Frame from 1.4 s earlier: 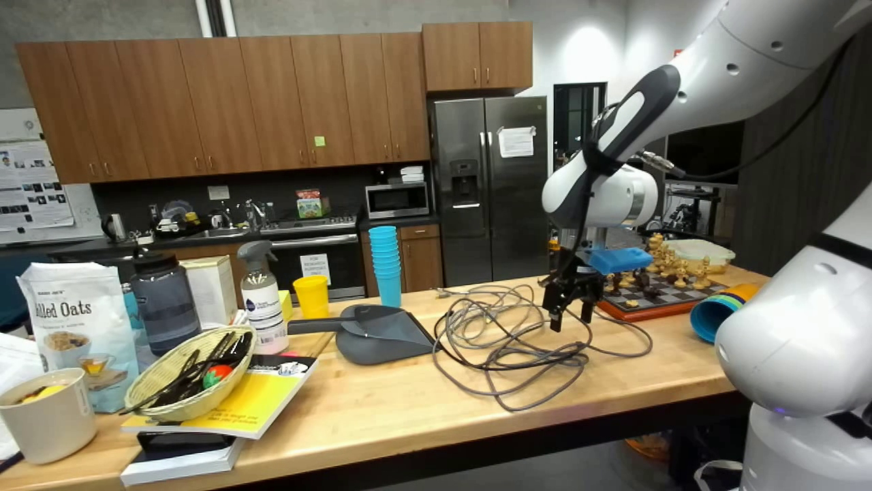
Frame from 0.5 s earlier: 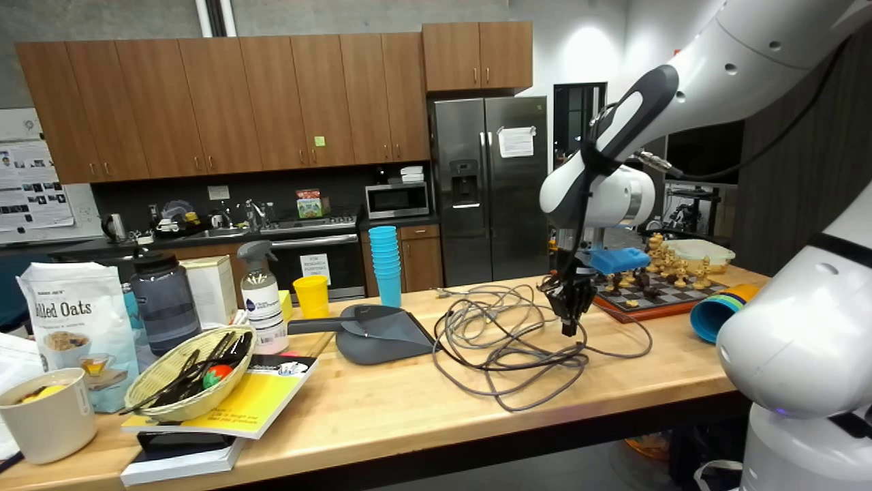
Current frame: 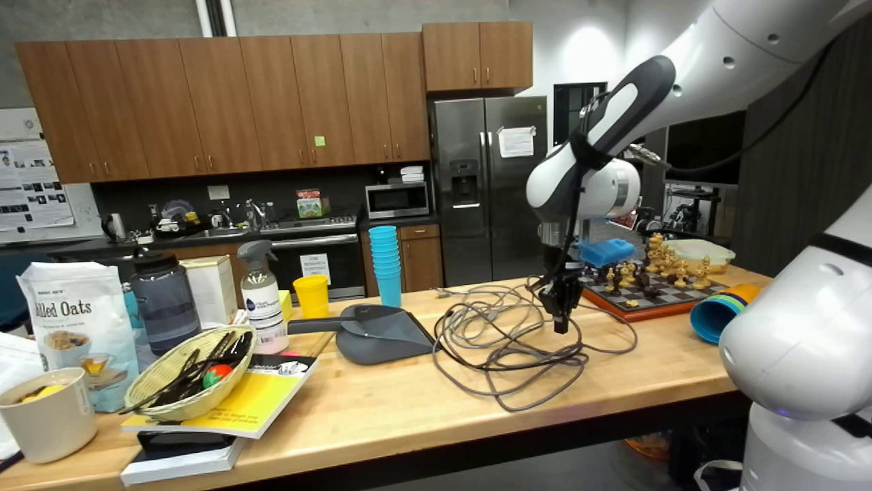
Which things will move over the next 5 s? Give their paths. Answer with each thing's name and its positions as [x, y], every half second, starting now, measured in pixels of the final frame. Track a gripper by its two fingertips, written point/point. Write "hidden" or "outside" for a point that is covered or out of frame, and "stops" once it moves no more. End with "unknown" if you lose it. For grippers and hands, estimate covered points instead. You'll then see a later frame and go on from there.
long grey cable: [525, 352] [521, 346] [518, 340] [514, 333] [507, 330] [500, 328] [494, 328] [487, 329] [483, 332] [485, 337] [487, 343]
gripper: [562, 333]/[560, 334] [554, 305]/[553, 306] [546, 286]/[545, 287] [529, 264]/[528, 265] [501, 253]/[500, 255] [481, 240]/[480, 241] [452, 212]/[451, 213] [422, 197]/[421, 198] [414, 201]/[413, 202] [425, 227]/[424, 228] [438, 267]/[437, 268]

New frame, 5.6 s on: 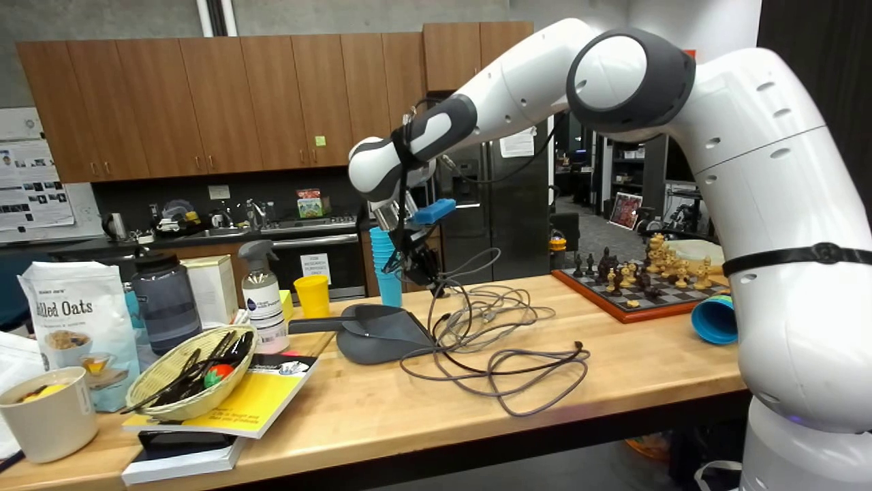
long grey cable: [488, 346] [487, 345] [488, 345] [483, 343] [485, 345] [489, 347] [490, 344] [489, 344] [481, 345] [475, 346] [472, 360]
gripper: [441, 296]/[440, 297] [441, 307]/[438, 312] [437, 307]/[429, 319] [428, 307]/[431, 320] [433, 304]/[437, 309] [444, 295]/[444, 295] [449, 268]/[449, 268] [442, 267]/[442, 267] [404, 295]/[404, 295] [379, 302]/[379, 302] [355, 277]/[355, 277]

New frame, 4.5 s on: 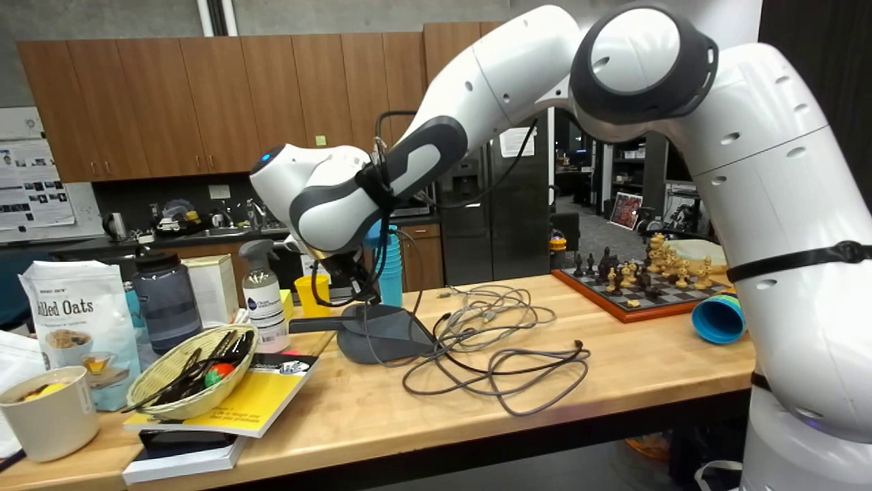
long grey cable: [474, 346] [472, 361] [470, 375] [471, 378] stops
gripper: [378, 302]/[378, 302] [353, 273]/[353, 274] [335, 224]/[335, 225] [344, 224]/[344, 229] [413, 229]/[407, 249] [490, 244]/[476, 265] [547, 282]/[532, 300] [562, 313]/[533, 325] [565, 322]/[528, 326] [579, 335]/[542, 338] [581, 335]/[544, 340]

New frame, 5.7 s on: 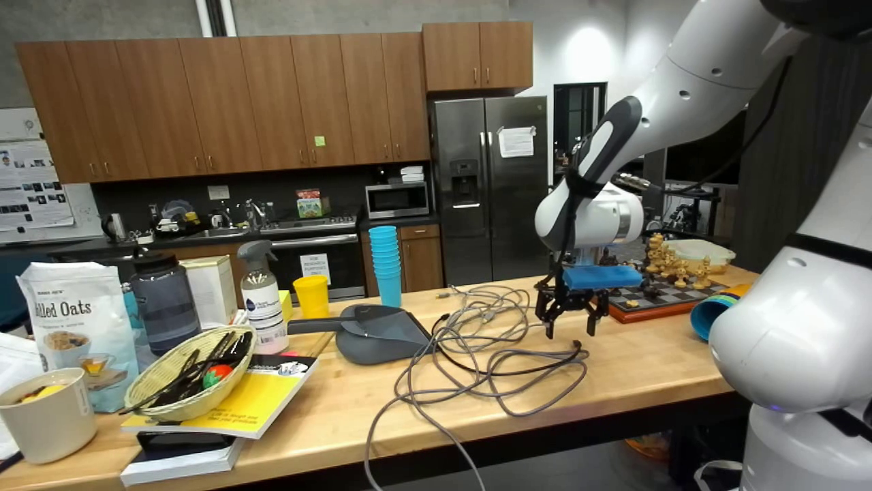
long grey cable: [474, 382] [474, 382] [474, 382] [474, 383] [477, 381] [483, 378] [489, 376] [494, 373] stops
black cable: [492, 355] [492, 355] [492, 355] [491, 355] [494, 349] [501, 338] [509, 326] [522, 315] [536, 302] [546, 290] [544, 297]
gripper: [589, 336]/[551, 339] [593, 340]/[556, 343] [583, 349]/[567, 350] [573, 347]/[568, 348] [559, 309]/[555, 310] [567, 257]/[562, 258] [578, 237]/[573, 238] [586, 218]/[581, 219] [589, 199]/[584, 200] [591, 180]/[585, 181] [595, 168]/[589, 169]

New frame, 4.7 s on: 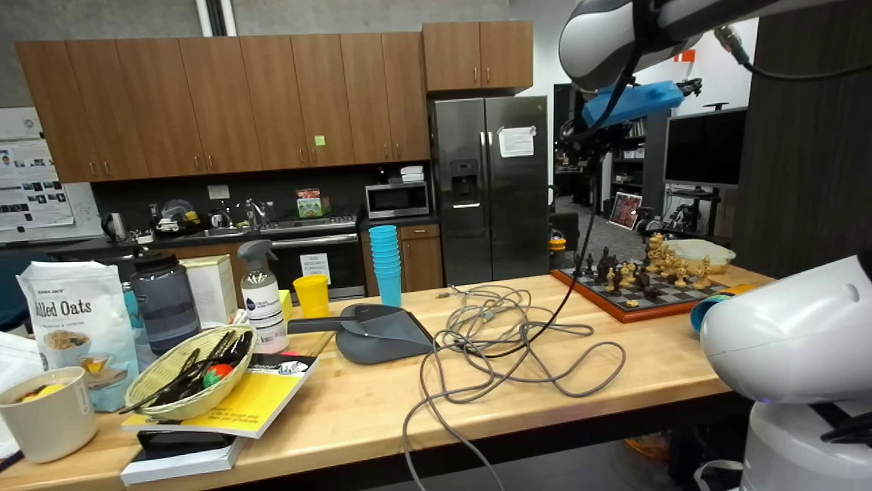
black cable: [549, 286] [542, 303] [535, 319] [529, 334] [535, 328] [538, 314] [533, 308] [533, 308] [535, 334] stops
gripper: [593, 174]/[587, 175] [592, 173]/[587, 174] [574, 211]/[569, 213] [559, 233]/[555, 236] [575, 228]/[570, 230] [581, 205]/[577, 207] [578, 187]/[560, 196] [589, 181]/[556, 197] [580, 199]/[549, 213] [571, 231]/[544, 242] [575, 275]/[550, 283]

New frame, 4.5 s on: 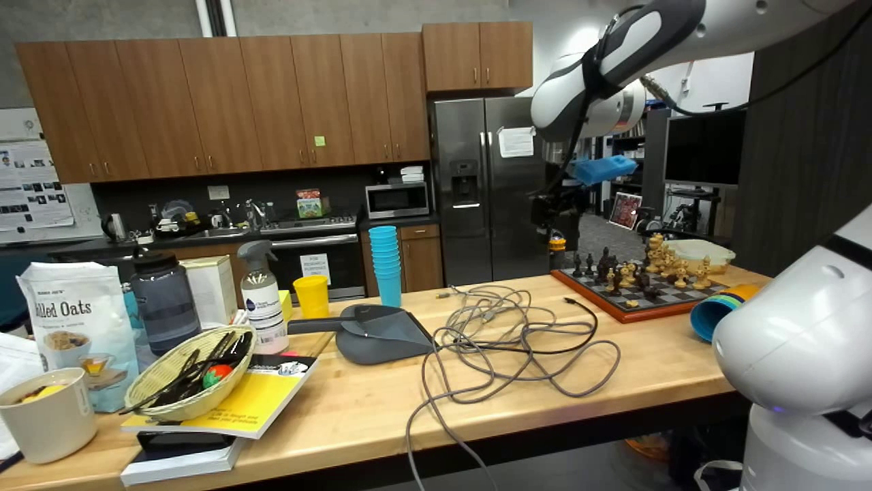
gripper: [571, 234]/[545, 244] [575, 278]/[549, 286] [565, 315]/[552, 329] [556, 334]/[563, 352] [550, 341]/[574, 358] [542, 340]/[570, 357] [534, 341]/[557, 357] [535, 345]/[554, 359] [543, 346]/[559, 358] [548, 354]/[554, 359] [549, 353]/[550, 354]

